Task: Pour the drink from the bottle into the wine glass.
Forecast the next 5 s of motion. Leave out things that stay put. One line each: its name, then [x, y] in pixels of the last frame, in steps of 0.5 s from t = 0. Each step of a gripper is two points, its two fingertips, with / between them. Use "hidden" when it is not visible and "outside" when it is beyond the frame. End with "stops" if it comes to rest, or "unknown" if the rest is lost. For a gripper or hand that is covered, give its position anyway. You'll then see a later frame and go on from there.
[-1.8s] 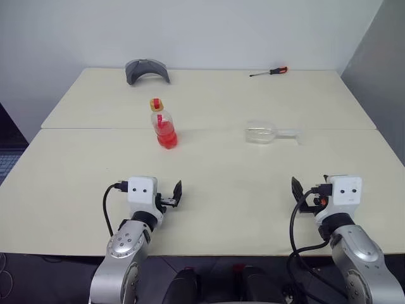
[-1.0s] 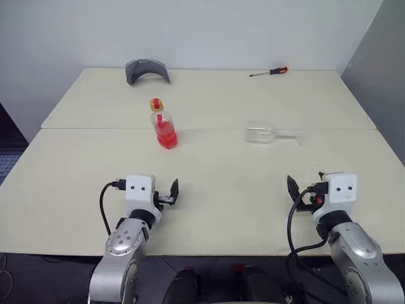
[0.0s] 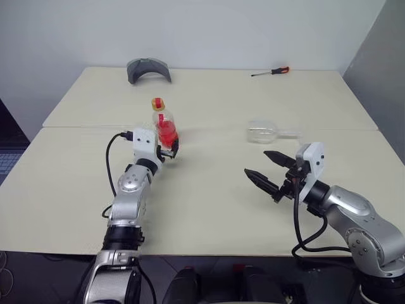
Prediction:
plastic bottle of red drink: [164, 126] [164, 126] [164, 126] [164, 126] [177, 123] [209, 137] [214, 138] [217, 138] stops
yellow bottle cap with red stripe: [156, 105] [156, 105] [156, 105] [156, 105] [170, 99] [208, 111] [215, 111] [219, 112] stops
left gripper: [146, 136]/[178, 137] [147, 126]/[178, 127] [149, 120]/[179, 122] [153, 118]/[173, 118] [170, 113]/[188, 117] [210, 125]/[223, 136] [217, 127]/[228, 138] [221, 128]/[231, 139] stops
right gripper: [244, 168]/[263, 151] [244, 168]/[264, 150] [244, 167]/[265, 150] [245, 165]/[266, 149] [245, 149]/[267, 134] [227, 117]/[249, 101] [214, 115]/[236, 99] [210, 111]/[224, 100] [212, 110]/[219, 103] [206, 115]/[222, 101] [205, 114]/[221, 100]

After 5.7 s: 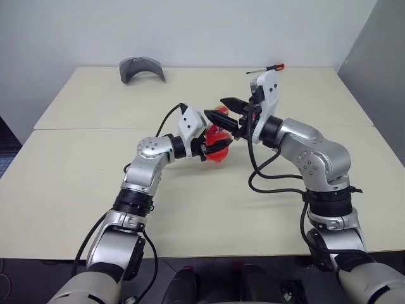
plastic bottle of red drink: [218, 139] [212, 146] [204, 155] [225, 158] [221, 143] [217, 142] [219, 141] [219, 141] [217, 140] [201, 172] [208, 175]
yellow bottle cap with red stripe: [221, 112] [211, 117] [197, 124] [223, 129] [219, 115] [215, 115] [217, 114] [217, 113] [215, 114] [195, 141] [205, 146]
left gripper: [223, 129]/[233, 140] [219, 135]/[228, 147] [215, 143]/[223, 156] [235, 148]/[243, 162] [228, 132]/[238, 144] [223, 132]/[233, 144] [225, 130]/[235, 143] [225, 130]/[235, 143] [223, 129]/[233, 141] [211, 158]/[218, 173] [220, 163]/[227, 178]
right gripper: [204, 111]/[220, 99] [195, 115]/[202, 106] [181, 123]/[182, 112] [193, 124]/[200, 95] [211, 111]/[230, 89] [227, 117]/[244, 97] [205, 123]/[220, 101] [205, 113]/[212, 103] [204, 108]/[209, 101] [184, 139]/[181, 128] [211, 136]/[211, 107]

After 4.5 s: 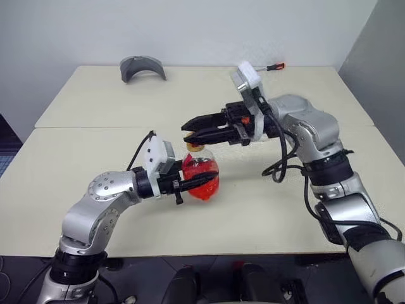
plastic bottle of red drink: [201, 172] [208, 175] [208, 147] [212, 144] [213, 143] [211, 147] [213, 141] stops
yellow bottle cap with red stripe: [195, 141] [205, 146] [204, 120] [210, 117] [211, 116] [209, 120] [211, 113] stops
left gripper: [211, 158]/[218, 173] [220, 163]/[227, 178] [213, 135]/[223, 146] [217, 133]/[227, 145] [219, 132]/[228, 144] [217, 136]/[227, 148] [219, 130]/[228, 142] [220, 129]/[229, 141] stops
right gripper: [184, 139]/[181, 128] [211, 136]/[211, 107] [212, 124]/[226, 100] [199, 120]/[216, 99] [199, 118]/[216, 96] [228, 127]/[244, 106] [205, 123]/[222, 101] [203, 119]/[221, 99] [229, 117]/[247, 98] [221, 130]/[237, 108] [208, 115]/[225, 94]

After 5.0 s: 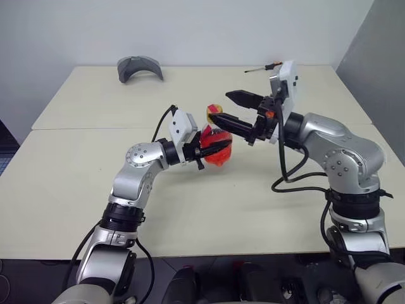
plastic bottle of red drink: [216, 140] [217, 138] [217, 136] [217, 135] [217, 133] [217, 132] [217, 132] [217, 135] [218, 137] [219, 136] [217, 146]
yellow bottle cap with red stripe: [215, 113] [216, 110] [216, 110] [216, 108] [216, 105] [216, 104] [216, 104] [215, 107] [217, 110] [217, 109] [215, 118]
right gripper: [208, 115]/[225, 94] [208, 113]/[225, 93] [221, 115]/[239, 95] [220, 116]/[236, 96] [204, 108]/[221, 88] [209, 105]/[228, 84] [209, 111]/[227, 89] [216, 116]/[233, 95] [221, 125]/[235, 106] [205, 115]/[220, 98] [200, 121]/[207, 108]

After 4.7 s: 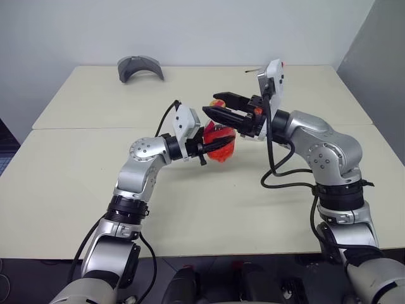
plastic bottle of red drink: [219, 136] [215, 153] [211, 168] [213, 167] [216, 165] [220, 163] [212, 157] [180, 134] [154, 125] [142, 129] [140, 130]
yellow bottle cap with red stripe: [218, 108] [213, 125] [216, 142] [256, 155] [294, 164] [287, 175] [283, 179] stops
left gripper: [226, 125]/[235, 137] [224, 142]/[232, 155] [223, 158]/[229, 172] [223, 156]/[230, 170] [226, 153]/[234, 167] [228, 151]/[236, 165] [218, 145]/[227, 157] [176, 125]/[192, 130] [143, 118]/[163, 118] [128, 122]/[150, 121] [120, 134]/[150, 134]
right gripper: [202, 108]/[213, 95] [199, 129]/[203, 116] [203, 149]/[201, 135] [244, 156]/[249, 147] [282, 160]/[293, 156] [276, 170]/[288, 165] [264, 169]/[281, 157] [225, 150]/[245, 130] [202, 141]/[221, 120] stops

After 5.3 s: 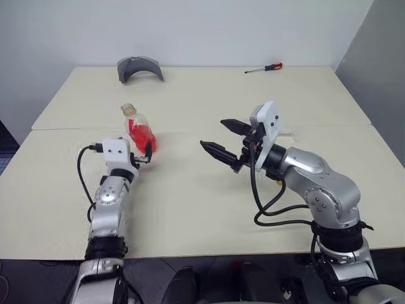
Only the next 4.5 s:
clear wine glass: [271, 132] [271, 132] [267, 130] [267, 130] [267, 130] [265, 129] [261, 126] [188, 98] [194, 118] [198, 140]
left gripper: [116, 141]/[149, 142] [159, 151]/[182, 166] [195, 153]/[211, 178] [201, 152]/[216, 175] [199, 150]/[216, 172] [193, 153]/[211, 173] [180, 160]/[201, 178] [125, 194]/[155, 203] [125, 195]/[156, 205] [129, 191]/[160, 201]
right gripper: [200, 141]/[220, 121] [243, 155]/[264, 136] [280, 143]/[295, 118] [273, 142]/[283, 117] [276, 140]/[285, 116] [276, 134]/[282, 118] [271, 127]/[273, 118] [187, 119]/[194, 117] [193, 136]/[200, 133] [197, 155]/[204, 151]

